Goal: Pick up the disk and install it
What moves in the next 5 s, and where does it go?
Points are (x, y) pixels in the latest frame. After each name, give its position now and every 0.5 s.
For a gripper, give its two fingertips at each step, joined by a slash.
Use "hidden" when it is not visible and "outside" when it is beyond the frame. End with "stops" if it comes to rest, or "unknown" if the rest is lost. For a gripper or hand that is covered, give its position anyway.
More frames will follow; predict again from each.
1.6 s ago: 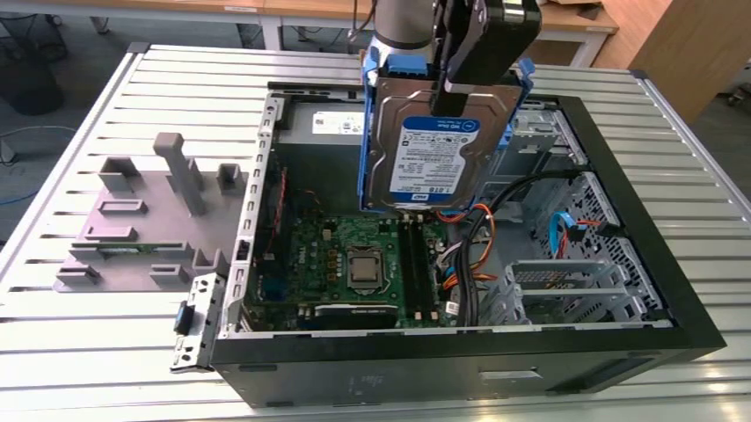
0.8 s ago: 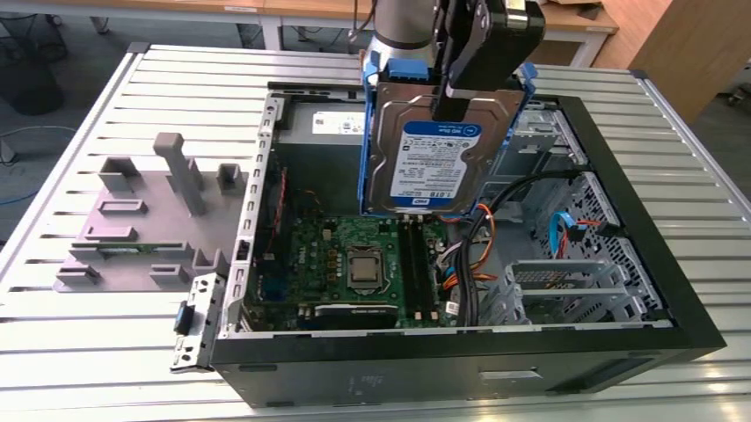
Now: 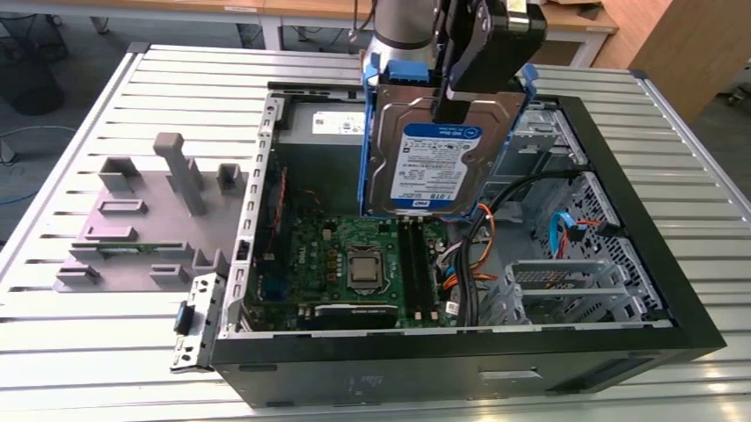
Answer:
hard disk in blue caddy: (439, 144) (440, 146) (441, 147) (442, 148) (443, 149) (444, 149) (445, 150) (453, 151) (463, 151) (472, 151) (478, 151)
black two-finger gripper: (448, 122)/(446, 110) (449, 124)/(446, 112) (449, 126)/(447, 114) (450, 127)/(447, 115) (451, 128)/(448, 116) (452, 128)/(449, 116) (453, 129)/(450, 117) (462, 129)/(459, 117) (473, 129)/(470, 117) (483, 130)/(480, 118) (490, 131)/(486, 119)

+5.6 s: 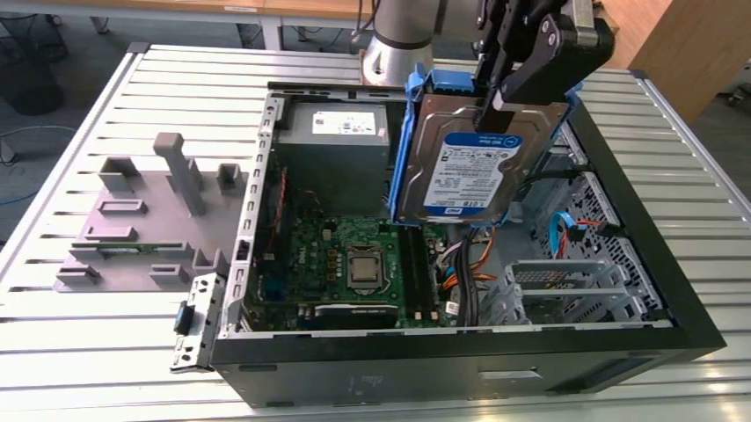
hard disk in blue caddy: (479, 152) (481, 158) (484, 164) (488, 171) (491, 178) (493, 185) (496, 191) (501, 198) (513, 201) (529, 203) (545, 205)
black two-finger gripper: (490, 132)/(487, 121) (493, 138)/(489, 126) (495, 144)/(491, 132) (498, 152)/(494, 139) (500, 160)/(497, 147) (503, 167)/(499, 153) (507, 175)/(502, 161) (512, 183)/(507, 168) (526, 188)/(521, 172) (547, 190)/(542, 174) (568, 192)/(562, 177)

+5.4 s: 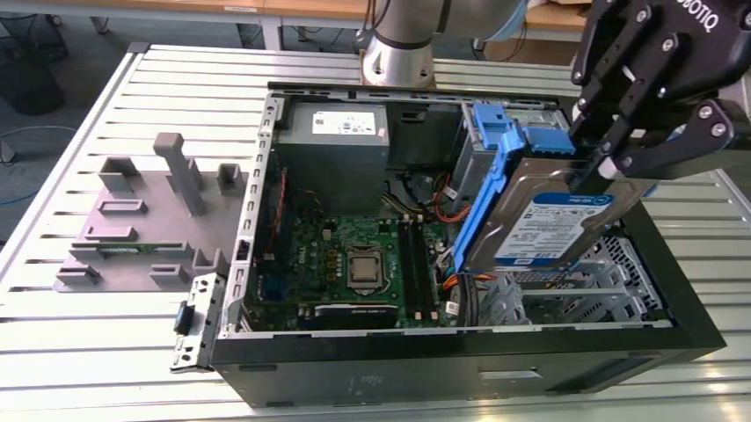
hard disk in blue caddy: (557, 206) (575, 207) (592, 207) (608, 208) (623, 208) (625, 210) (624, 212) (624, 213) stops
black two-finger gripper: (584, 193)/(578, 178) (605, 194)/(598, 179) (624, 195)/(617, 180) (643, 196)/(636, 181) (661, 197)/(653, 182) (664, 199)/(655, 183) (663, 200)/(654, 185) (662, 202)/(654, 187) stops

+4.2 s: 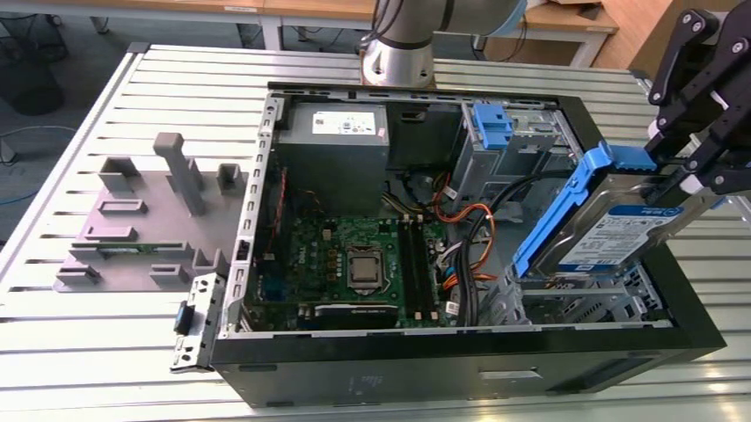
hard disk in blue caddy: (623, 216) (623, 217) (624, 219) (624, 220) (623, 221) (621, 223) (619, 225) (614, 229) (610, 233) stops
black two-finger gripper: (661, 205)/(652, 190) (661, 207)/(653, 192) (661, 209)/(653, 194) (662, 211)/(654, 195) (660, 212)/(652, 197) (658, 214)/(650, 199) (655, 217)/(647, 201) (649, 221)/(641, 206) (643, 226)/(635, 211) (642, 228)/(634, 213) (639, 231)/(631, 216)

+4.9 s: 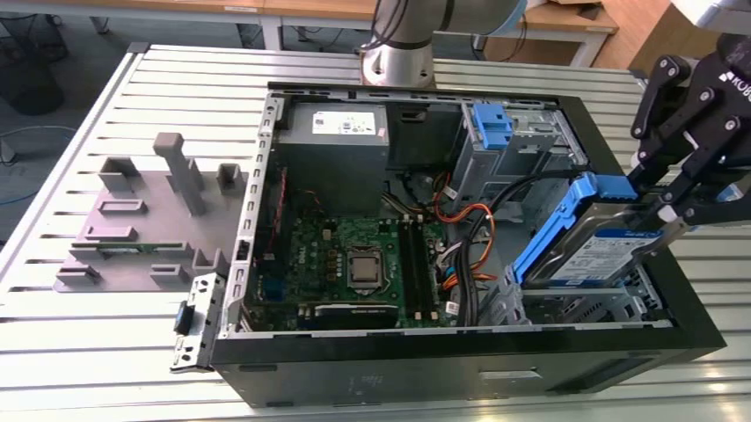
hard disk in blue caddy: (609, 236) (603, 241) (598, 246) (596, 248) (593, 251) (590, 253) (576, 269) (562, 285) (548, 300) stops
black two-finger gripper: (641, 230)/(632, 215) (633, 236)/(624, 221) (626, 241)/(618, 226) (622, 244)/(615, 228) (619, 246)/(611, 231) (615, 249)/(608, 233) (614, 249)/(604, 227) (613, 250)/(600, 222) (613, 251)/(596, 216) (610, 253)/(592, 217) (606, 257)/(589, 220)

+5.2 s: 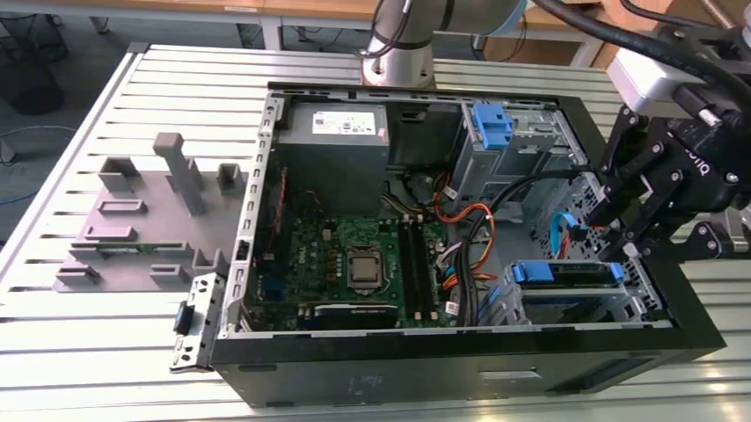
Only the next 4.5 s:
black two-finger gripper: (604, 258)/(588, 222) (597, 263)/(579, 231) (589, 268)/(573, 235) (583, 272)/(570, 237) (580, 276)/(567, 239) (578, 279)/(565, 241) (577, 280)/(564, 241) (577, 280)/(564, 241) (580, 275)/(567, 239) (582, 272)/(569, 237)

